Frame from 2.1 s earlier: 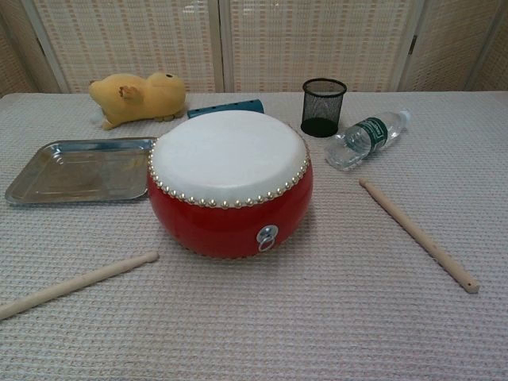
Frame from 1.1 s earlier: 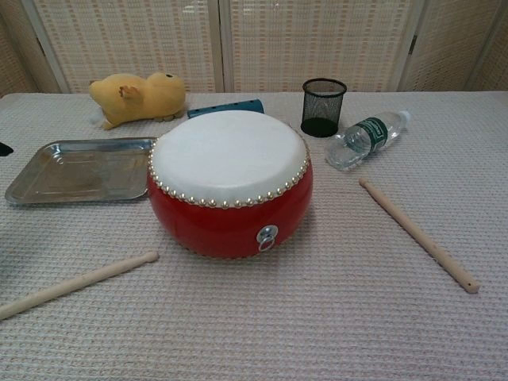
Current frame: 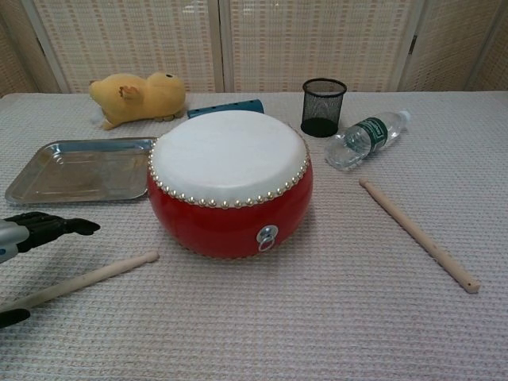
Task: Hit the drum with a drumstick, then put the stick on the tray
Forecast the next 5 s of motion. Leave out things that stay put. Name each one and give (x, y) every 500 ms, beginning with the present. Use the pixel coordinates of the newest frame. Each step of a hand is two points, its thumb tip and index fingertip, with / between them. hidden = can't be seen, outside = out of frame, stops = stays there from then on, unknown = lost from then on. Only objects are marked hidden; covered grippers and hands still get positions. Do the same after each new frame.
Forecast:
wooden drumstick: (75, 284) (73, 276) (68, 260) (68, 258) (67, 257) (63, 261) (65, 274) (65, 270) (65, 270) (65, 267) (70, 244)
five-fingered robot hand: (29, 314)/(93, 233) (13, 305)/(70, 227) (13, 276)/(56, 210) (50, 253)/(88, 210) (72, 240)/(109, 224) (63, 255)/(99, 248) (78, 270)/(113, 263) (92, 281)/(122, 257) (95, 280)/(118, 263) (95, 278)/(114, 267) (86, 261)/(103, 255)

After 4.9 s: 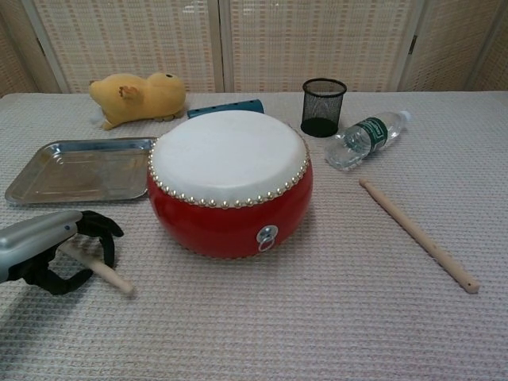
wooden drumstick: (73, 251) (60, 225) (37, 191) (24, 193) (24, 183) (34, 170) (43, 168) (29, 171) (27, 176) (41, 169) (22, 186)
five-fingered robot hand: (91, 271)/(109, 267) (71, 233)/(86, 222) (36, 189)/(46, 164) (9, 182)/(22, 160) (11, 169)/(20, 152) (33, 167)/(42, 149) (38, 164)/(51, 146) (23, 166)/(34, 148) (26, 169)/(44, 148) (36, 165)/(52, 146) (23, 169)/(38, 152)

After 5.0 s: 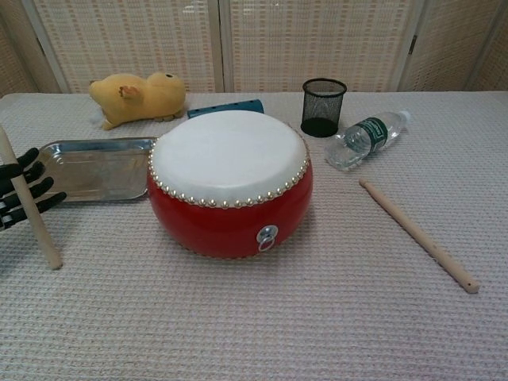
wooden drumstick: (21, 186) (27, 184) (28, 185) (22, 190) (11, 214) (4, 222) (2, 230) (1, 251) (2, 259) (10, 225) (11, 171)
five-fingered robot hand: (22, 168)/(37, 152) (33, 183)/(42, 165) (45, 193)/(45, 176) (52, 195)/(44, 181) (47, 202)/(42, 185) (35, 203)/(37, 187) (22, 206)/(10, 221) (21, 225)/(2, 253) (23, 241)/(13, 270) (28, 237)/(3, 271) (21, 180)/(4, 210)

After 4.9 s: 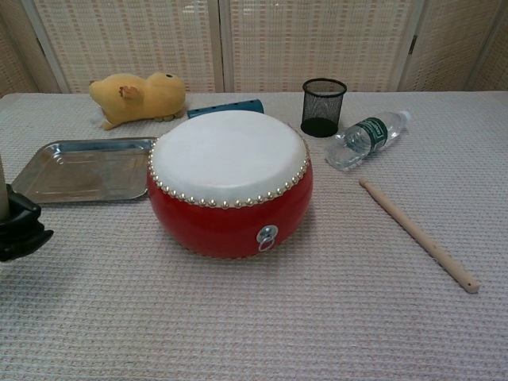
wooden drumstick: (2, 187) (48, 110) (109, 110) (127, 99) (129, 90) (131, 90) (132, 113) (135, 97) (134, 91) (131, 116) (133, 115)
five-fingered robot hand: (16, 198)/(0, 229) (41, 108)/(19, 135) (99, 97)/(76, 116) (111, 88)/(89, 110) (111, 82)/(90, 104) (114, 82)/(93, 104) (121, 98)/(98, 117) (119, 86)/(97, 108) (117, 82)/(96, 103) (120, 102)/(97, 121) (120, 101)/(98, 121)

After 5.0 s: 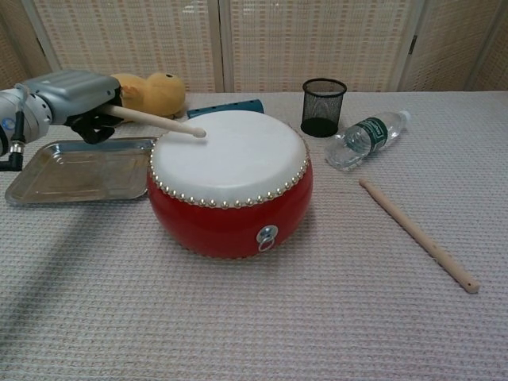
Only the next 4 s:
wooden drumstick: (133, 115) (108, 93) (97, 97) (105, 127) (110, 146) (111, 149) (118, 160) stops
five-fingered robot hand: (120, 101)/(98, 121) (89, 86)/(71, 105) (75, 93)/(60, 111) (83, 122)/(76, 141) (80, 147)/(103, 139) (86, 165)/(112, 120) (83, 157)/(106, 103) (6, 114)/(25, 61) outside

